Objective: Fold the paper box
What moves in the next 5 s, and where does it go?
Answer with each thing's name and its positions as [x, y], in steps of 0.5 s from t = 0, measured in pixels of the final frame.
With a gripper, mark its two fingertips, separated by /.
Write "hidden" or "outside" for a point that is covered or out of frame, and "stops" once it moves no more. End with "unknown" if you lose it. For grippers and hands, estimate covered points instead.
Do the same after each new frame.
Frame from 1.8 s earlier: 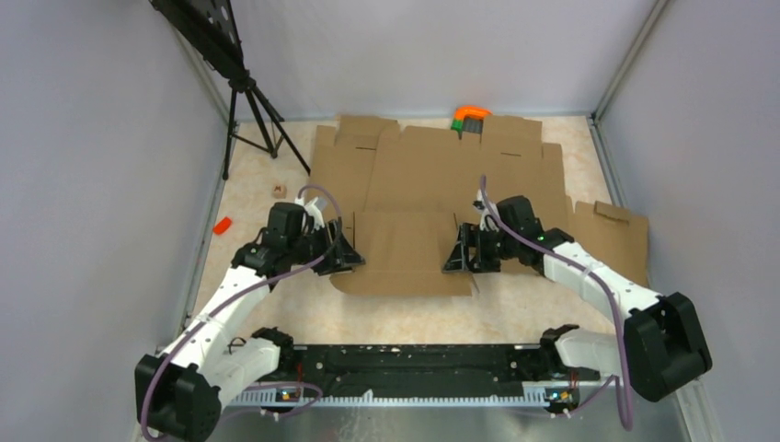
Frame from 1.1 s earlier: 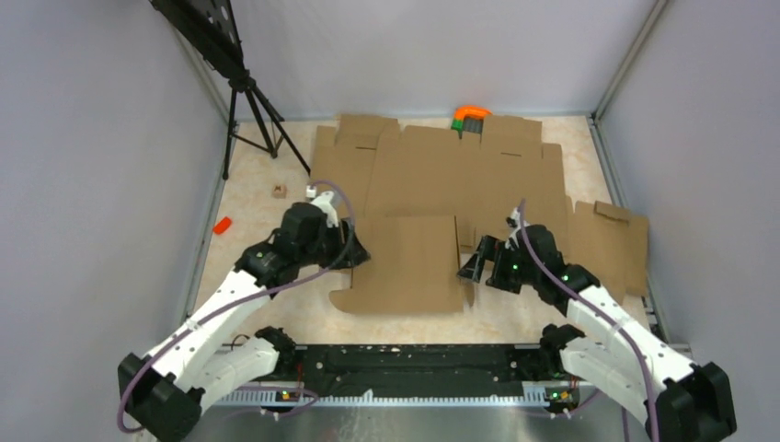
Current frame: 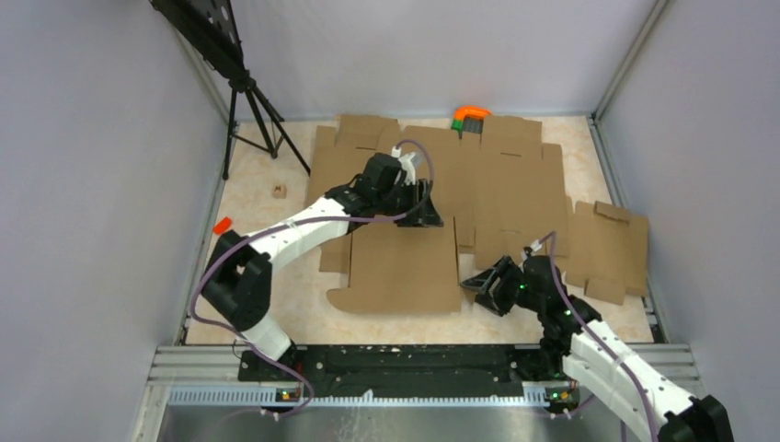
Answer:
brown cardboard box: [403, 265] [392, 266] [387, 267] [380, 266] [367, 265] [364, 265] [364, 265] [364, 265] [364, 265] [365, 264] [366, 259]
small cardboard tab: [469, 293] [459, 293] [454, 299] [460, 297] [486, 285] hidden hidden hidden hidden [619, 310] [619, 310]
robot's left gripper: [431, 224]/[443, 223] [474, 224]/[484, 223] [462, 257]/[465, 257] [447, 281]/[449, 281] [427, 281]/[431, 284] [401, 254]/[416, 259] [352, 256]/[368, 258] [338, 254]/[356, 254] [348, 296]/[362, 294] [362, 311]/[368, 310] [372, 304]/[374, 304]
robot's right gripper: [463, 284]/[471, 296] [464, 279]/[467, 285] [456, 288]/[458, 289] [459, 288]/[459, 288] [489, 276]/[489, 276] [533, 248]/[533, 248] [623, 250]/[635, 277] [553, 209]/[580, 232] [429, 215]/[453, 209] [393, 214]/[414, 200] [388, 233]/[398, 223]

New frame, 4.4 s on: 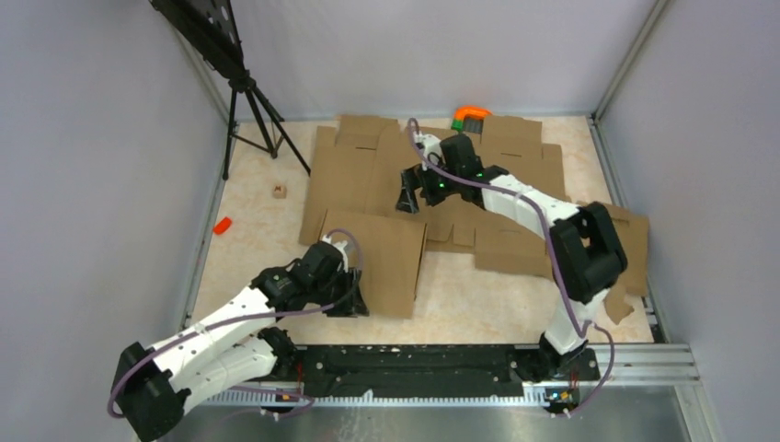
brown cardboard box: [364, 265] [366, 260] [367, 255] [370, 256] [374, 267] [376, 275] [372, 275] [366, 274] [372, 262] [379, 250] [385, 242]
robot's left gripper: [358, 313]/[367, 312] [370, 304]/[373, 304] [375, 297]/[379, 298] [374, 286]/[378, 287] [371, 277]/[380, 279] [331, 279]/[363, 274] [321, 307]/[348, 290] [333, 304]/[342, 299] [349, 278]/[351, 277] [362, 253]/[366, 251] [392, 238]/[399, 235]
robot's right gripper: [397, 208]/[419, 196] [388, 232]/[401, 220] [391, 228]/[399, 221] [395, 217]/[401, 212] [422, 260]/[430, 257] [425, 258]/[446, 245] [418, 267]/[431, 260] [420, 268]/[428, 265] [424, 265]/[434, 262] [417, 267]/[427, 264] [413, 266]/[424, 263]

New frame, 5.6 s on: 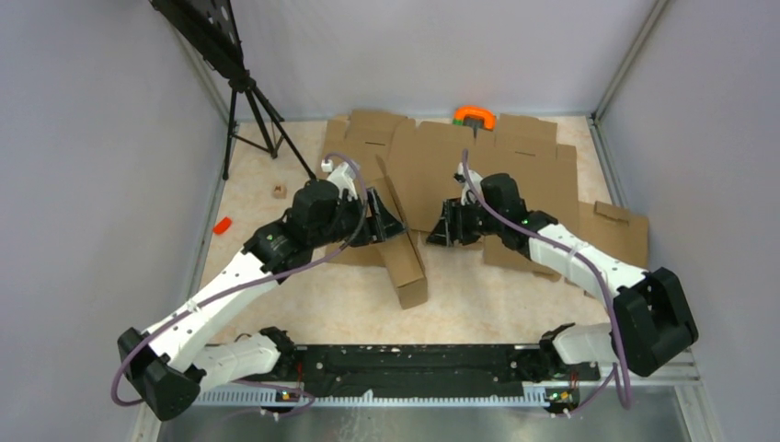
robot's left gripper: [384, 231]/[405, 227] [340, 213]/[360, 209] [354, 222]/[367, 217] [351, 221]/[361, 216] [345, 220]/[353, 214] [366, 228]/[367, 227] [360, 240]/[360, 240] [354, 242]/[354, 242] [359, 246]/[359, 246] [376, 257]/[376, 257] [387, 252]/[387, 252]
robot's right gripper: [428, 239]/[442, 236] [426, 210]/[441, 207] [401, 178]/[422, 172] [365, 151]/[386, 139] [371, 217]/[402, 201] [367, 233]/[402, 218] [390, 234]/[427, 222] [399, 220]/[437, 218] [386, 224]/[423, 220] [369, 235]/[408, 225] [382, 243]/[413, 232]

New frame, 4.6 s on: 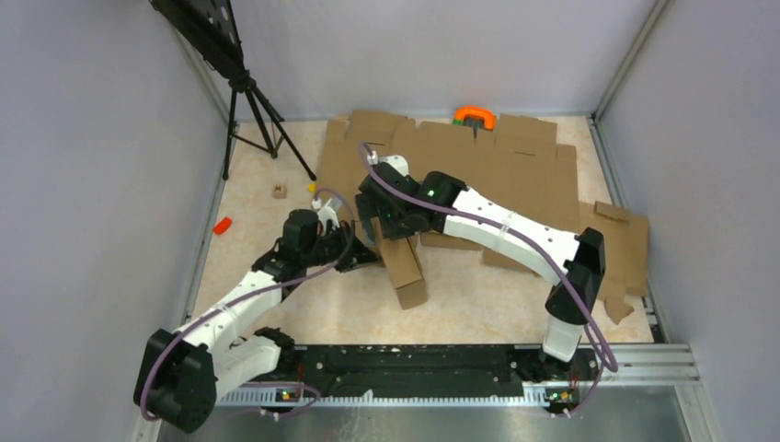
brown cardboard box: [394, 242] [399, 245] [409, 255] [436, 280] [437, 283] stops
robot's left gripper: [380, 257]/[380, 257] [387, 252]/[387, 252] [374, 247]/[374, 247] [342, 224]/[357, 222] [344, 213]/[364, 223] [362, 212]/[376, 224] [366, 213]/[378, 226] [376, 224]/[386, 235] [384, 236]/[390, 241] stops
robot's right gripper: [371, 237]/[409, 227] [384, 243]/[413, 233] [398, 254]/[420, 243] [439, 290]/[452, 270] [441, 295]/[453, 274] stops

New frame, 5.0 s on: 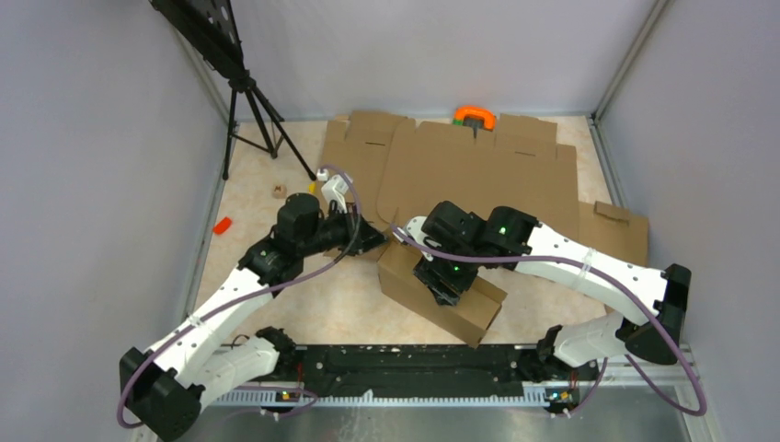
robot's left gripper: [388, 238]/[389, 238] [386, 243]/[386, 243] [383, 247]/[383, 247] [383, 248]/[383, 248] [383, 250]/[383, 250] [382, 255]/[382, 255] [373, 258]/[381, 262] [366, 263]/[374, 266] [381, 255]/[381, 255] [384, 254]/[384, 254] [386, 253]/[388, 254]
robot's right gripper: [441, 299]/[452, 280] [441, 300]/[452, 280] [441, 299]/[452, 279] [441, 298]/[453, 278] [441, 297]/[453, 277] [442, 296]/[454, 277] [438, 298]/[458, 267] [432, 291]/[455, 258] [432, 284]/[453, 253] [405, 245]/[411, 236] [405, 250]/[411, 243]

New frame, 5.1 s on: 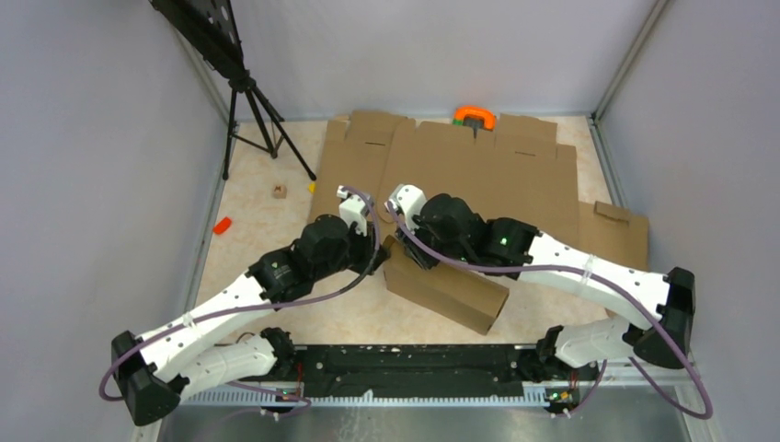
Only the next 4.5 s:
robot's left gripper: [386, 253]/[389, 254] [383, 251]/[394, 255] [371, 252]/[385, 256] [370, 247]/[380, 251] [386, 240]/[386, 240] [384, 250]/[384, 250] [385, 252]/[385, 252] [387, 252]/[387, 252] [377, 252]/[392, 260] [377, 250]/[389, 256]
robot's right gripper: [405, 252]/[411, 245] [409, 253]/[414, 246] [410, 257]/[415, 250] [410, 257]/[416, 250] [411, 256]/[416, 250] [408, 266]/[424, 247] [405, 267]/[424, 245] [406, 246]/[406, 246] [408, 253]/[408, 253] [414, 252]/[414, 252]

